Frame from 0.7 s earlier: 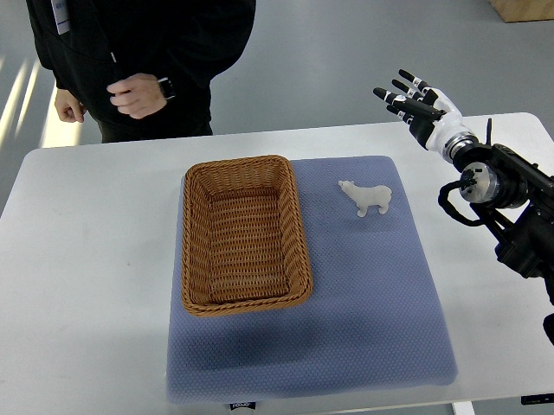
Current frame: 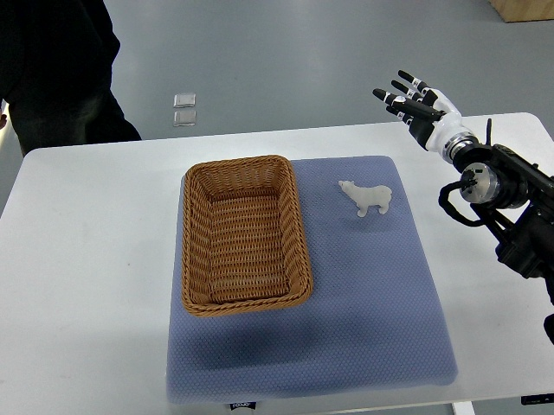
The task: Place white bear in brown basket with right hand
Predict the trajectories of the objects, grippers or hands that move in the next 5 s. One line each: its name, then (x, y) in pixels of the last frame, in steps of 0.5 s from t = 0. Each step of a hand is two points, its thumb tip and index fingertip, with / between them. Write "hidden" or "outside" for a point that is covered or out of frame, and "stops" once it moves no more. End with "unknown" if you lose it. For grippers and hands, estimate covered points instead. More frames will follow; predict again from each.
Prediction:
white toy bear: (366, 197) (366, 197) (366, 197) (366, 197) (366, 197) (365, 196) (355, 187) (314, 165) (273, 143) (242, 200) (233, 199)
white and black robot hand: (375, 91)/(400, 73) (374, 130)/(380, 101) (373, 169)/(361, 129) (374, 202)/(346, 153) (380, 210)/(350, 165) (382, 209)/(356, 177) (373, 198)/(357, 172) (331, 175)/(317, 149) (290, 151)/(276, 126) (282, 182)/(243, 161) (298, 151)/(280, 112)

